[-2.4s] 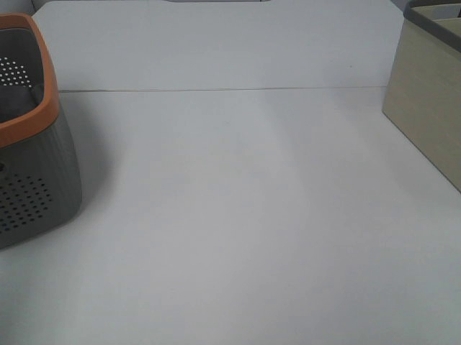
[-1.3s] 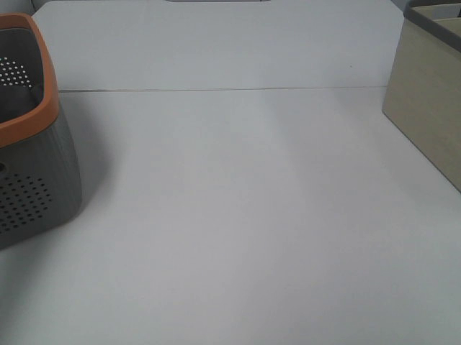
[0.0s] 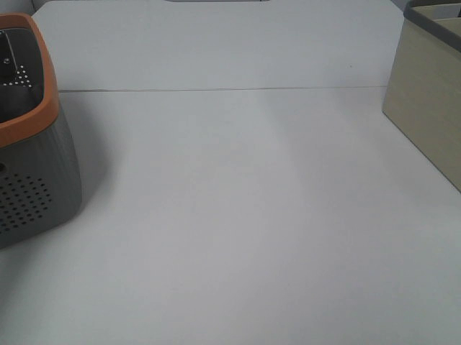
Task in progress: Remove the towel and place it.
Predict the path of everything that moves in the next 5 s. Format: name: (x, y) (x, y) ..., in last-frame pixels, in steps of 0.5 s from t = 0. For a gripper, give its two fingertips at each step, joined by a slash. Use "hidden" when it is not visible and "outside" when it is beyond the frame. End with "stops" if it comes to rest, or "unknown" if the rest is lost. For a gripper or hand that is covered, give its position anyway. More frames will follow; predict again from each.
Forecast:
dark gray towel: (14, 103) (14, 103) (14, 103) (14, 101) (14, 97) (13, 93) (13, 79) (14, 64) (14, 51) (28, 40) (55, 32)

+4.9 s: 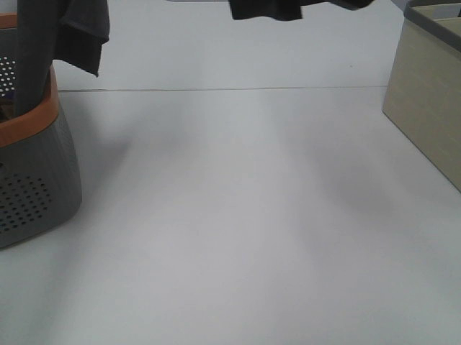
dark gray towel: (52, 32) (63, 32) (63, 32) (63, 32) (64, 32) (71, 32) (118, 32) (185, 19) (218, 25) (224, 42) (241, 49)

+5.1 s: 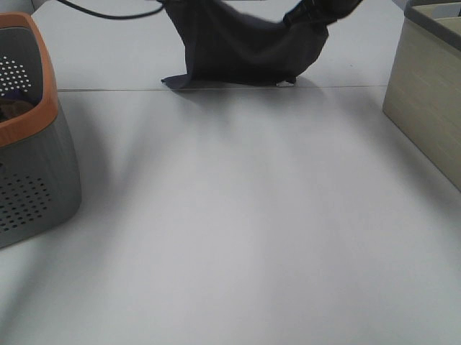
dark gray towel: (243, 50) (245, 99) (250, 119) (255, 142) (256, 159) (254, 163) (253, 166) stops
left gripper: outside (171, 98)/(176, 99) (173, 145)/(178, 146) (171, 184)/(177, 184) (168, 216)/(175, 216) (160, 207)/(180, 215) (152, 193)/(187, 208) (142, 171)/(193, 193) (127, 68)/(187, 91) outside outside
right gripper: (308, 33)/(313, 34) (324, 92)/(329, 93) (336, 140)/(340, 140) (350, 175)/(355, 177) (350, 182)/(359, 185) (351, 144)/(377, 147) (353, 99)/(396, 102) (356, 55)/(417, 58) (372, 27)/(441, 33) outside outside

